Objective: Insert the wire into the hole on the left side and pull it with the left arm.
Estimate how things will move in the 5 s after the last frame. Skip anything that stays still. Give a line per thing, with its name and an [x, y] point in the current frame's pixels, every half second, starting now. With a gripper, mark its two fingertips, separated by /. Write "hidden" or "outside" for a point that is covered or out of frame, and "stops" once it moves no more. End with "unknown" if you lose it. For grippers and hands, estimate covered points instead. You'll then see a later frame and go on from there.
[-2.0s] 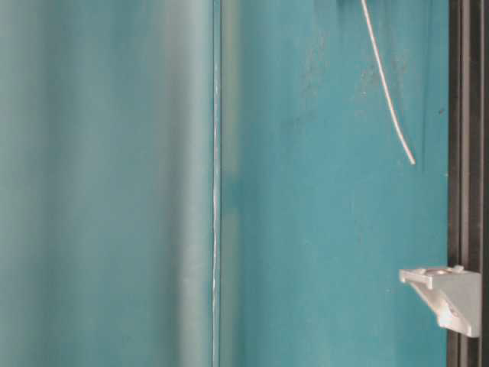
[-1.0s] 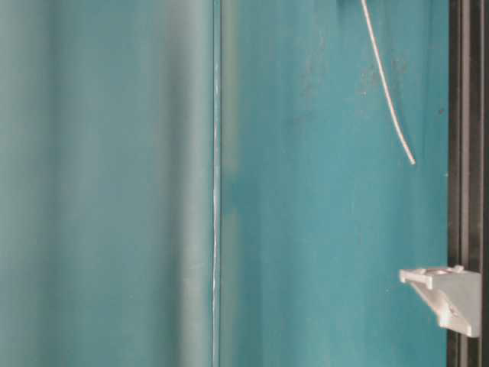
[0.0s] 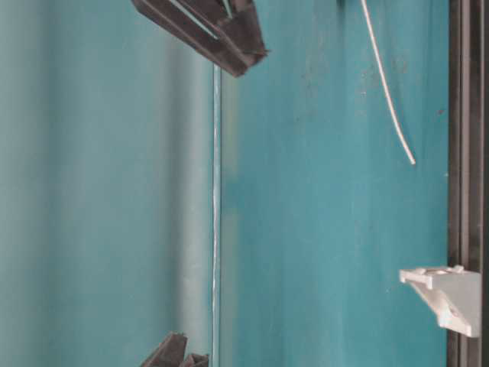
white wire: [384, 83] [384, 83] [384, 83] [384, 83] [384, 83] [384, 83] [383, 84] [380, 85] [335, 86] [271, 85] [223, 89]
right gripper: [238, 74]/[258, 60] [283, 80]/[305, 70] [324, 82]/[349, 72] [348, 83]/[376, 70] [357, 86]/[386, 74] [370, 82]/[390, 74] [375, 82]/[388, 76] [375, 82]/[383, 79] [330, 80]/[336, 77] [267, 73]/[273, 71] [220, 71]/[226, 69]
left gripper: [180, 335]/[204, 356] [179, 335]/[204, 355] [176, 331]/[199, 352] [173, 329]/[195, 346] [173, 329]/[195, 346] [173, 329]/[195, 346] [173, 329]/[195, 346] [173, 329]/[195, 346] [153, 334]/[171, 352] [115, 351]/[130, 361] outside

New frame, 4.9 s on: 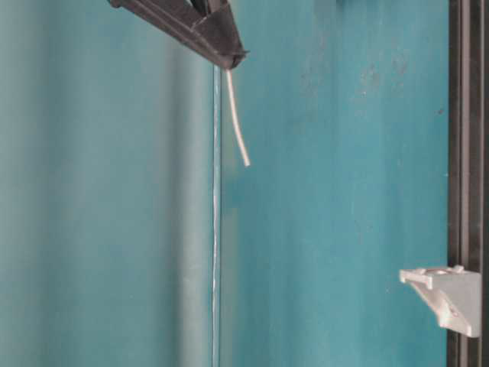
white wire: [230, 86] [201, 100] [274, 109] [326, 114] [385, 109] [423, 107] [429, 110] [435, 113] [439, 116] [441, 119] [446, 127]
right gripper: [226, 69]/[232, 67] [200, 77]/[207, 76] [275, 84]/[283, 83] [326, 92]/[334, 90] [386, 84]/[394, 82] [422, 86]/[430, 84] [428, 93]/[437, 90] [434, 99]/[442, 96] [438, 104]/[446, 102] [440, 109]/[449, 107] [445, 121]/[454, 119]
left gripper: outside outside outside outside [351, 364]/[362, 365] [398, 340]/[410, 345] [393, 334]/[405, 339] [387, 328]/[399, 333] [378, 324]/[391, 329] [368, 322]/[380, 326] [365, 321]/[378, 326]

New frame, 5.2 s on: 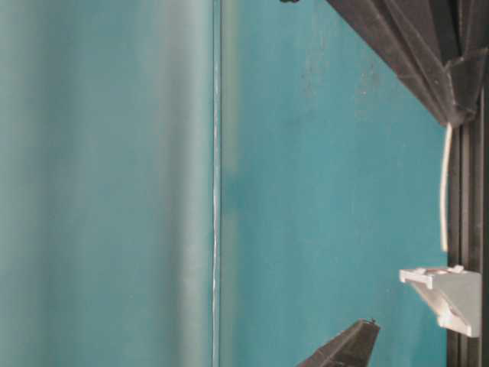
white wire: [449, 131] [449, 149] [445, 167] [443, 188] [448, 210] [451, 223] [451, 226] stops
right gripper: [447, 127]/[456, 125] [446, 155]/[455, 154] [443, 176]/[452, 174] [440, 202]/[449, 201] [443, 233]/[453, 233] [444, 257]/[454, 258] [443, 263]/[453, 264] [444, 266]/[454, 267] [445, 269]/[455, 270] [445, 269]/[455, 270] [435, 256]/[467, 259]
left gripper: [364, 320]/[377, 326] [363, 318]/[376, 323] [364, 317]/[377, 322] [366, 316]/[379, 322] [366, 315]/[379, 321] [371, 316]/[384, 322] [379, 314]/[391, 320] [397, 307]/[408, 313] [400, 314]/[412, 318] [423, 327]/[436, 328] [423, 326]/[436, 327]

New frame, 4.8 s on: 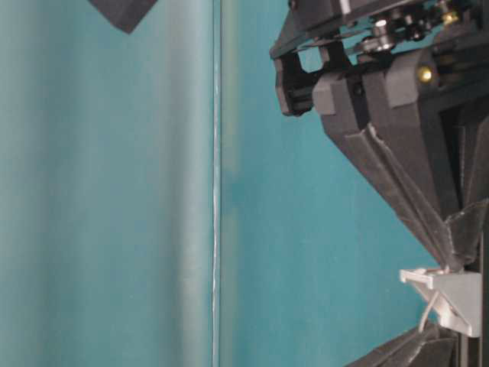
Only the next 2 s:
right gripper: [445, 269]/[455, 270] [421, 237]/[484, 245] [416, 229]/[487, 241] stops

